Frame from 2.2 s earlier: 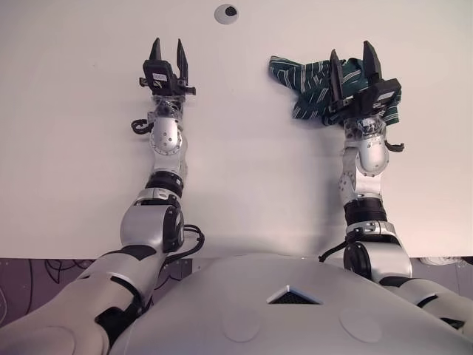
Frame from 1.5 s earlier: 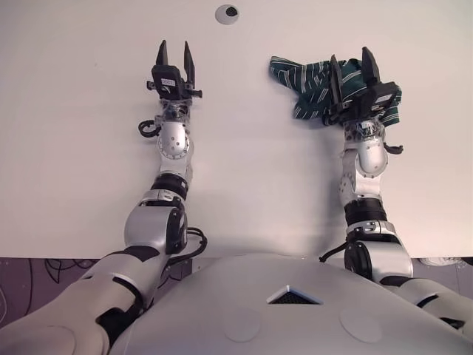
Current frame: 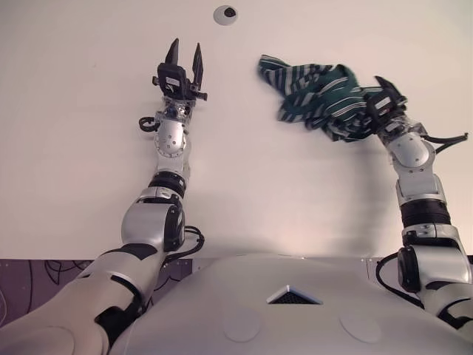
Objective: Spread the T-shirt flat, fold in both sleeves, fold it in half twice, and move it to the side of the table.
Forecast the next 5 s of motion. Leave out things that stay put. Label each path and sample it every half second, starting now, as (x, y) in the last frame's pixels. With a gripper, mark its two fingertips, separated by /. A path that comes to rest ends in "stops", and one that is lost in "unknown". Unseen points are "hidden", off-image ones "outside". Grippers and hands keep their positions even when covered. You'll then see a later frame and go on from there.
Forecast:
green striped T-shirt: (324, 99) (295, 132) (284, 144) (284, 143) (284, 143) (279, 140) (259, 129) (257, 136) (257, 149) (258, 157) (258, 157)
left gripper: (177, 38)/(199, 42) (223, 103)/(236, 117) (238, 134)/(247, 151) (235, 143)/(244, 159) (244, 157)/(249, 171) (236, 144)/(239, 149) (194, 76)/(197, 81) (209, 125)/(210, 130) (210, 180)/(210, 186) (190, 166)/(190, 172) (194, 165)/(194, 170)
right gripper: (356, 98)/(375, 76) (332, 132)/(339, 109) (324, 143)/(328, 120) (326, 139)/(331, 115) (327, 137)/(333, 112) (321, 137)/(329, 110) (295, 150)/(310, 117) (290, 177)/(299, 146) (298, 168)/(301, 139) (301, 181)/(302, 154) (299, 168)/(300, 152)

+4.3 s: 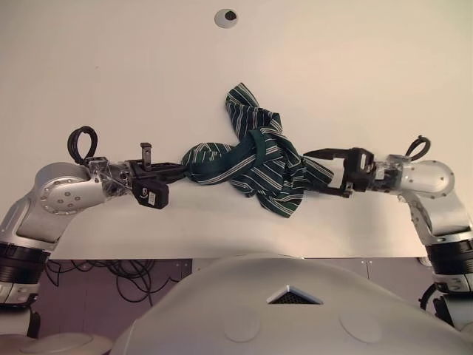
green striped T-shirt: (257, 157) (258, 157) (259, 157) (263, 115) (263, 54) (253, 6) (272, 18) (236, 139) (236, 146) (235, 154) (238, 156)
left gripper: (188, 167)/(188, 173) (192, 165)/(192, 171) (196, 163)/(196, 169) (176, 82)/(178, 86) outside outside outside (208, 218)/(206, 223) (203, 221)/(200, 229) (196, 200)/(189, 223) (169, 165)/(167, 190)
right gripper: (302, 186)/(303, 155) (299, 173)/(301, 153) (297, 160)/(298, 151) (326, 94)/(328, 89) outside outside outside (309, 200)/(309, 195) (318, 214)/(319, 206) (328, 201)/(330, 180) (314, 164)/(321, 140)

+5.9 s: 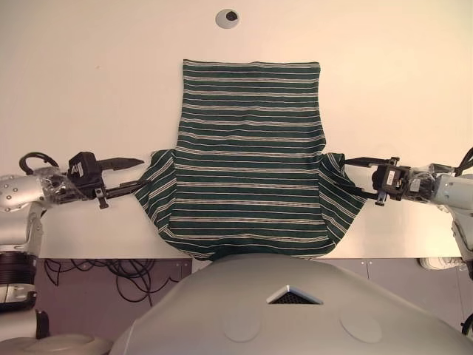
green striped T-shirt: (250, 166) (250, 166) (250, 166) (252, 165) (254, 164) (256, 164) (256, 163) (256, 139) (258, 133) stops
left gripper: (144, 161)/(152, 182) (141, 177)/(145, 187) (141, 182)/(143, 186) (160, 173)/(160, 177) (203, 176)/(203, 180) (226, 175)/(226, 182) (201, 73)/(212, 89) (195, 80)/(202, 88) (183, 38)/(197, 54) (171, 50)/(188, 61) (182, 56)/(200, 67)
right gripper: (334, 185)/(341, 161) (335, 184)/(342, 160) (335, 184)/(342, 159) (334, 183)/(341, 159) (324, 186)/(331, 160) (319, 172)/(327, 149) (307, 106)/(321, 81) (300, 89)/(315, 71) (328, 53)/(350, 33) (358, 140)/(375, 131) (353, 166)/(360, 161)

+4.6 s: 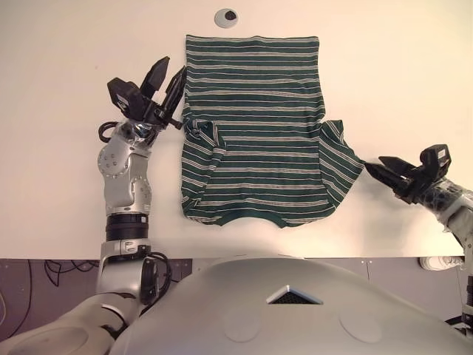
green striped T-shirt: (258, 133) (258, 133) (258, 133) (254, 132) (252, 131) (252, 131) (252, 131) (252, 131) (252, 129) (251, 125) (250, 121)
left gripper: (169, 56)/(186, 65) (186, 56)/(204, 67) (193, 59)/(212, 69) (200, 60)/(219, 71) (206, 84)/(221, 100) (178, 164)/(180, 181) (186, 187)/(184, 205) (197, 194)/(195, 203) (194, 174)/(194, 178) (184, 137)/(185, 142) (174, 100)/(177, 105)
right gripper: (364, 163)/(378, 158) (350, 166)/(356, 162) (354, 161)/(358, 156) (317, 161)/(320, 156) (305, 160)/(312, 148) (333, 192)/(340, 176) (330, 212)/(333, 195) (324, 210)/(326, 200) (325, 182)/(326, 177) (328, 141)/(331, 136) (332, 100)/(335, 95)

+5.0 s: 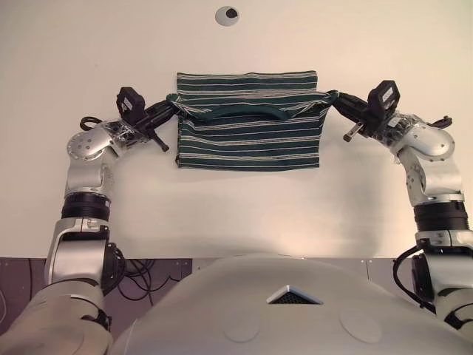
green striped T-shirt: (250, 121) (249, 119) (248, 117) (247, 117) (246, 118) (242, 120) (245, 116) (246, 115) (247, 118) (246, 127) (246, 163)
left gripper: (174, 100)/(177, 105) (185, 98)/(192, 113) (196, 96)/(208, 122) (203, 91)/(211, 116) (210, 84)/(211, 107) (213, 79)/(209, 100) (242, 55)/(238, 72) (208, 117)/(210, 141) (201, 157)/(199, 177) (211, 168)/(208, 178) (206, 199)/(204, 209)
right gripper: (332, 100)/(335, 95) (318, 101)/(326, 87) (305, 102)/(317, 79) (298, 110)/(309, 86) (292, 120)/(302, 95) (286, 141)/(291, 117) (281, 155)/(286, 128) (310, 174)/(316, 150) (300, 178)/(303, 158) (293, 176)/(291, 166) (297, 202)/(298, 194)

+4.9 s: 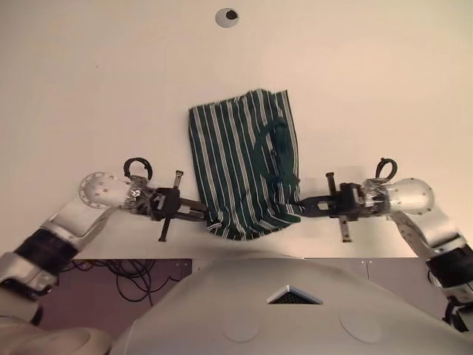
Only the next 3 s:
green striped T-shirt: (246, 165) (247, 156) (245, 150) (243, 147) (290, 114) (406, 112) (448, 129)
left gripper: (208, 208)/(207, 217) (195, 166)/(194, 175) (174, 124)/(180, 131) (148, 82)/(165, 87) (145, 47)/(167, 45) (175, 21)/(201, 23) (171, 24)/(200, 31)
right gripper: (297, 211)/(298, 203) (297, 165)/(298, 158) (281, 146)/(283, 132) (254, 144)/(258, 118) (286, 117)/(299, 89) (409, 61)/(426, 58) (387, 37)/(414, 36)

